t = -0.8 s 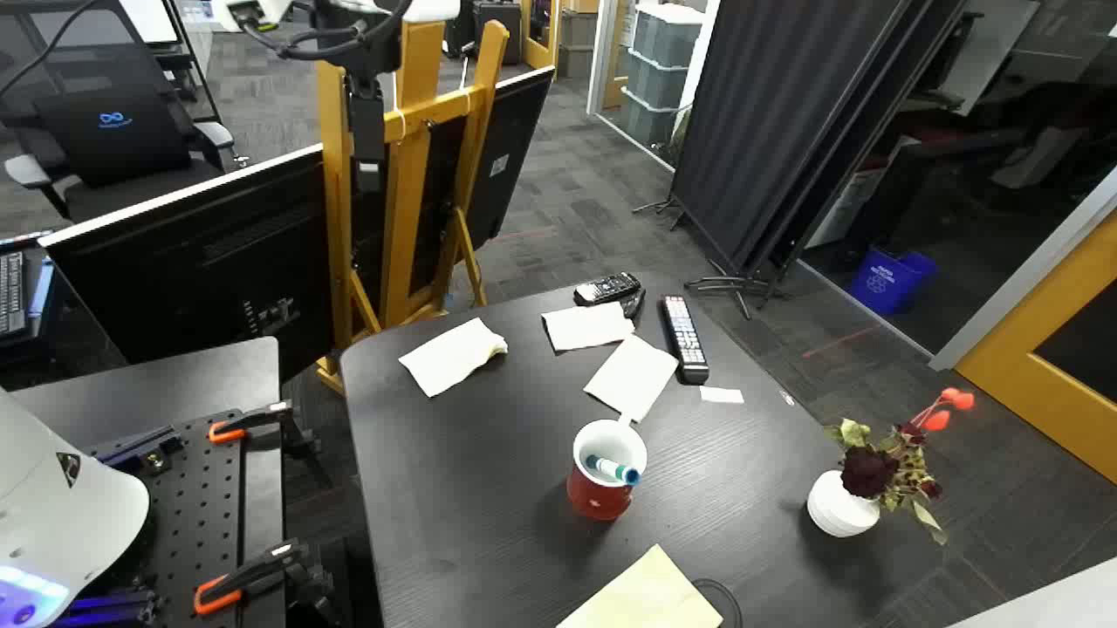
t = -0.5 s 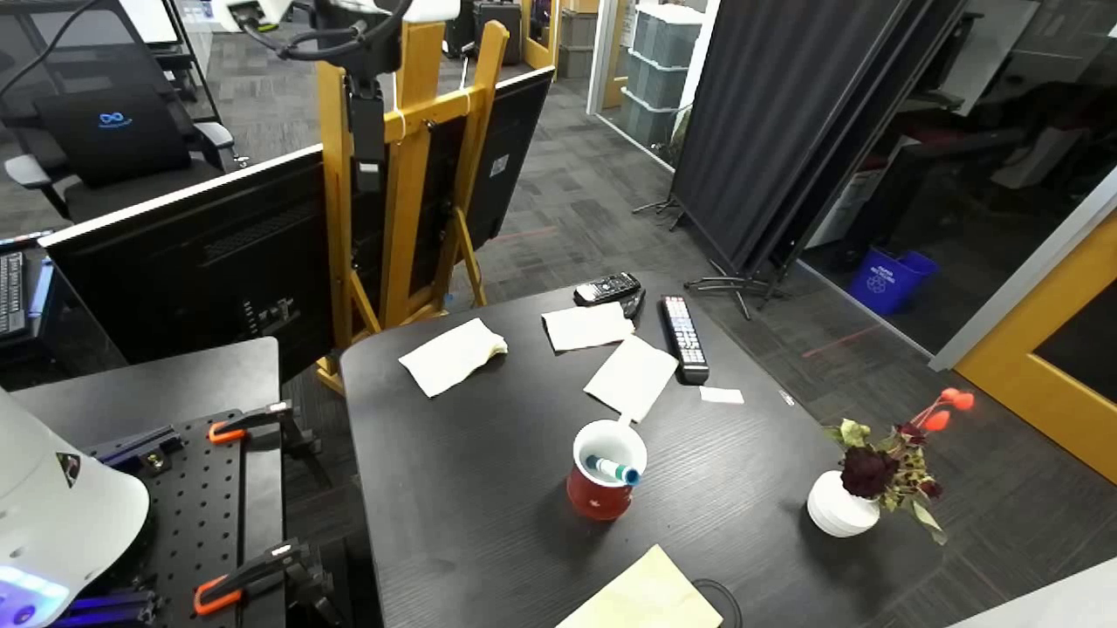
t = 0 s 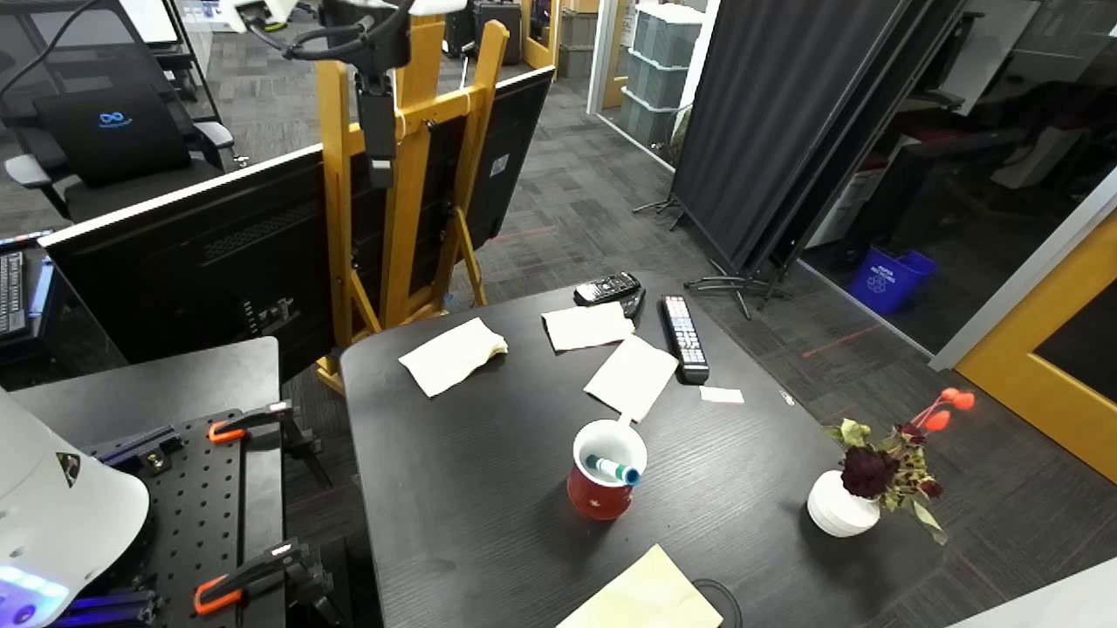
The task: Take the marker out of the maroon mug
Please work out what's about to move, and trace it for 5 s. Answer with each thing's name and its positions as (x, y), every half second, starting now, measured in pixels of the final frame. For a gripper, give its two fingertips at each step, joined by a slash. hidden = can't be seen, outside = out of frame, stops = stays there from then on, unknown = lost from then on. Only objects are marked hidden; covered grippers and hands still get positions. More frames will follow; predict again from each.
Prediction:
gripper: (386, 184)/(379, 147) (447, 187)/(453, 148) (496, 229)/(524, 186) (529, 274)/(580, 235) (551, 323)/(619, 290) (567, 361)/(640, 332) (572, 367)/(644, 338) (571, 403)/(646, 380) (579, 442)/(653, 425) (582, 467)/(652, 453) (584, 473)/(650, 459)

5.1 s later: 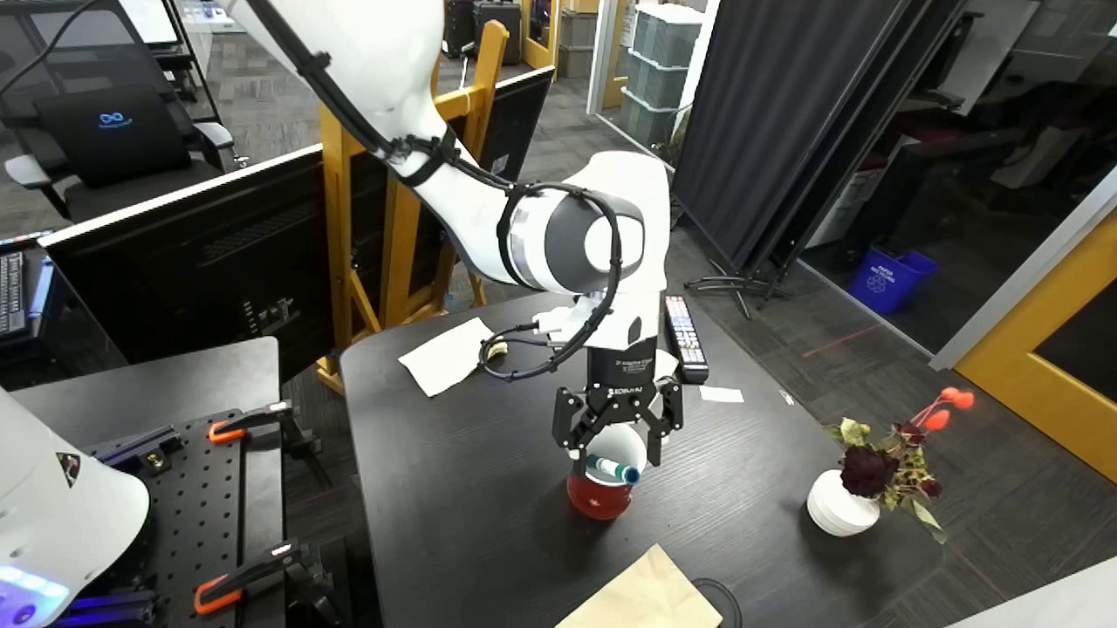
teal and white marker: (611, 469) (610, 469) (609, 469) (618, 449) (619, 420) (608, 380) (586, 351) (553, 342) (536, 340) (530, 347) (525, 354)
gripper: (585, 474)/(651, 461) (589, 482)/(648, 471) (615, 485)/(637, 481) (622, 475)/(638, 472) (638, 433)/(654, 428) (634, 390)/(651, 384) (593, 357)/(609, 351) (551, 357)/(567, 353) (531, 346)/(545, 341) (526, 353)/(540, 349) (525, 371)/(538, 368)

